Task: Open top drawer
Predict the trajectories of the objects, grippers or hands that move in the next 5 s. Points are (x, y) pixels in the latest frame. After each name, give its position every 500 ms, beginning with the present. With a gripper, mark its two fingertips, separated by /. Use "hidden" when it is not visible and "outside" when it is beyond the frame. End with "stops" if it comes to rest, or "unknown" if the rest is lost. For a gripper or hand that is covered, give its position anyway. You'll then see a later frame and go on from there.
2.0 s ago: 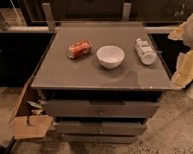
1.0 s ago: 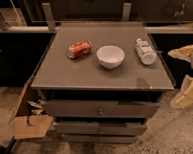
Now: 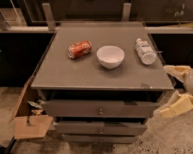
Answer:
robot gripper: (164, 68)/(154, 113) (157, 78)/(152, 100) (153, 86)/(153, 88) (152, 87)/(152, 89) (142, 97)/(141, 100) (133, 95)/(132, 97) (129, 95)/(128, 97) (129, 93)/(128, 95) (130, 92)/(129, 95) (131, 94)/(129, 96) (129, 93)/(128, 95)

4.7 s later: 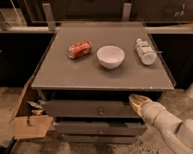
robot gripper: (131, 95)/(129, 97) (128, 92)/(127, 94) (126, 90)/(124, 92) (123, 90)/(122, 92) (118, 91)/(117, 93) (116, 92)/(114, 94) (113, 94)/(112, 96) (114, 95)/(113, 97) (117, 97)/(116, 100) (117, 100)/(116, 102) (118, 100)/(116, 103)

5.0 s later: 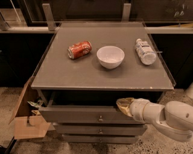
gray top drawer: (100, 108) (100, 108) (100, 109) (100, 110) (100, 111) (100, 111) (100, 112) (100, 114) (100, 115) stops
robot gripper: (118, 100)/(116, 103) (117, 101)/(116, 103) (117, 102)/(116, 105) (116, 104)/(115, 107) (116, 106)/(115, 109) (115, 107)/(114, 109) (114, 109)/(113, 111) (113, 111)/(112, 113) (114, 114)/(112, 116) (112, 113)/(111, 116) (110, 116)/(109, 118)

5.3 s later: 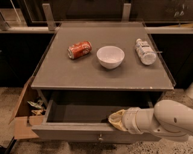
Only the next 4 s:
gray top drawer: (100, 116) (100, 117) (100, 118) (100, 119) (100, 120) stops
robot gripper: (109, 117)/(109, 119) (110, 119)/(109, 121) (110, 120)/(109, 123) (110, 122)/(109, 125) (108, 125)/(107, 128) (106, 123)/(105, 125) (114, 120)/(113, 122) (116, 116)/(114, 130) (122, 102)/(117, 152)

